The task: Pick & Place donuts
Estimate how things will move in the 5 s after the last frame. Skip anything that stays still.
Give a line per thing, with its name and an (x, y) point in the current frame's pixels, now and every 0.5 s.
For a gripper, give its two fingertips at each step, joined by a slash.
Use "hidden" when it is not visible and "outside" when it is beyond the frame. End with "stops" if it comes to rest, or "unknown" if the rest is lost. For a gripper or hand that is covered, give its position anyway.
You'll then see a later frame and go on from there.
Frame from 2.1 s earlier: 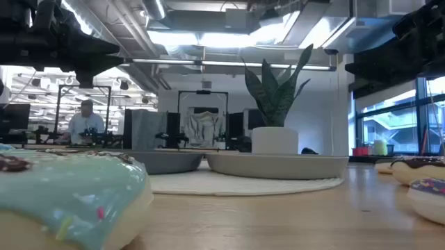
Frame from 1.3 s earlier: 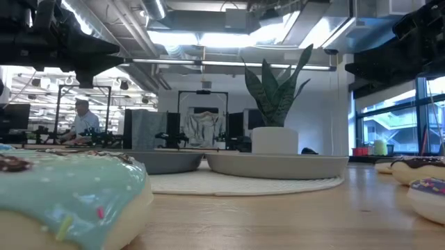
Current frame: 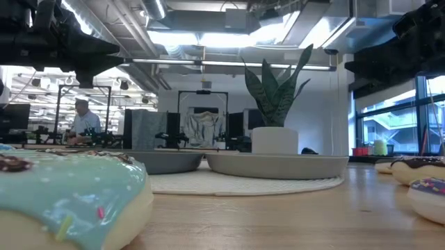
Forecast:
chocolate frosted donut: (68, 153) (68, 153) (68, 153) (68, 153) (68, 153) (68, 153) (68, 153) (68, 153) (72, 152) (80, 148) (89, 143)
robot's left gripper: (124, 61)/(120, 51) (124, 61)/(120, 51) (124, 57)/(120, 46) (124, 47)/(121, 33) (105, 106)/(109, 101) (89, 134)/(93, 133) (85, 136)/(92, 135) (71, 141)/(84, 138) (67, 149)/(77, 149) (66, 158)/(76, 158) (71, 158)/(75, 158)
robot's right gripper: (356, 52)/(345, 65) (352, 37)/(343, 58) (343, 52)/(342, 71) (342, 65)/(344, 84) stops

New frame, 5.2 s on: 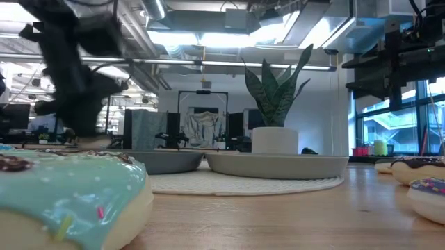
chocolate frosted donut: (92, 142) (138, 131) (141, 148) hidden hidden hidden hidden hidden hidden hidden hidden
robot's left gripper: (100, 140)/(103, 139) (135, 135)/(137, 134) (142, 154)/(144, 153) (144, 154)/(147, 153) (132, 157)/(139, 155) (131, 158)/(138, 155) (141, 151)/(148, 148) (111, 117)/(116, 114) (26, 115)/(35, 113) outside outside

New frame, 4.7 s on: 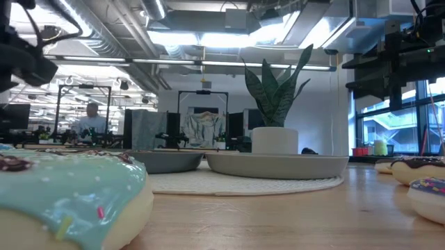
blue frosted donut: (3, 150) (3, 150) (3, 150) (85, 89) (167, 28) (203, 3) (209, 2) (213, 1) (219, 1) (232, 12) (254, 64)
robot's left gripper: outside outside outside (116, 64)/(117, 61) outside (204, 8)/(206, 6) outside outside outside outside (169, 5)/outside
robot's right gripper: (342, 68)/(346, 85) (342, 68)/(346, 85) (342, 68)/(346, 85) (343, 54)/(342, 73) outside/(331, 13) outside outside outside outside outside (283, 63)/(283, 65)

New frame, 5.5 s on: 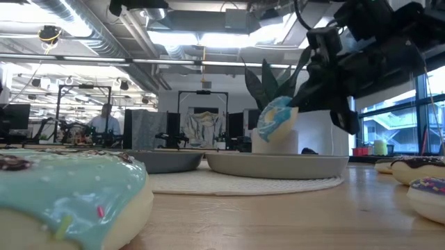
blue frosted donut: (277, 119) (273, 128) (263, 139) (264, 145) (266, 150) (268, 154) stops
robot's left gripper: (169, 5)/outside (169, 6)/outside (169, 6)/outside (169, 6)/outside (169, 6)/outside (168, 6)/outside (177, 3)/outside (165, 22)/outside outside outside outside
robot's right gripper: (288, 107)/(288, 110) (278, 113)/(279, 116) (273, 141)/(274, 143) (272, 136)/(279, 149) (270, 128)/(279, 148) (241, 89)/(249, 109) (328, 97)/(333, 106) (385, 104)/(385, 108) (365, 102)/(365, 106) (353, 100)/(354, 103) (351, 100)/(352, 103)

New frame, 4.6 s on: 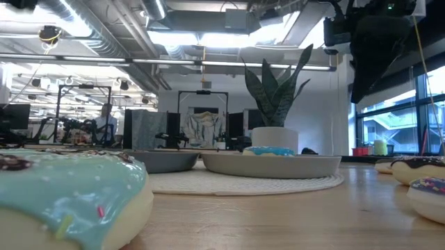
pink donut with chocolate drizzle: hidden hidden hidden hidden hidden hidden hidden (198, 30) (226, 12) (234, 9) (234, 9)
robot's left gripper: outside outside outside outside outside outside outside (186, 47)/(191, 42) (216, 28)/(220, 24) (227, 12)/(231, 9) (226, 13)/(231, 9)
robot's right gripper: (353, 100)/(354, 103) (351, 100)/(352, 103) (351, 100)/(352, 103) (350, 100)/(352, 103) (348, 99)/(349, 102) (348, 99)/(349, 102) (341, 96)/(343, 100) (278, 45)/(281, 56) outside/(259, 7) (246, 3)/(252, 15) outside/(250, 8)

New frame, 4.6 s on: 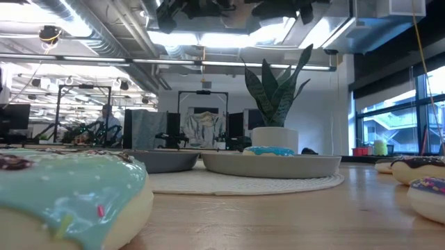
pink donut with chocolate drizzle: (234, 9) (233, 9) (233, 8) (245, 23) (267, 69) (265, 113) (259, 135) (259, 145) (260, 151) (261, 156) (261, 158)
robot's left gripper: (227, 12)/(231, 9) (226, 13)/(231, 9) (228, 12)/(233, 8) outside outside outside outside outside outside outside outside
robot's right gripper: (245, 1)/(252, 14) (246, 1)/(250, 7) (247, 1)/(247, 1) (252, 0)/(252, 0) (296, 45)/(296, 45) (287, 101)/(287, 102) (281, 130)/(281, 130) (280, 134)/(282, 146) (286, 128)/(292, 148) (397, 118)/(395, 133) outside/(439, 160)

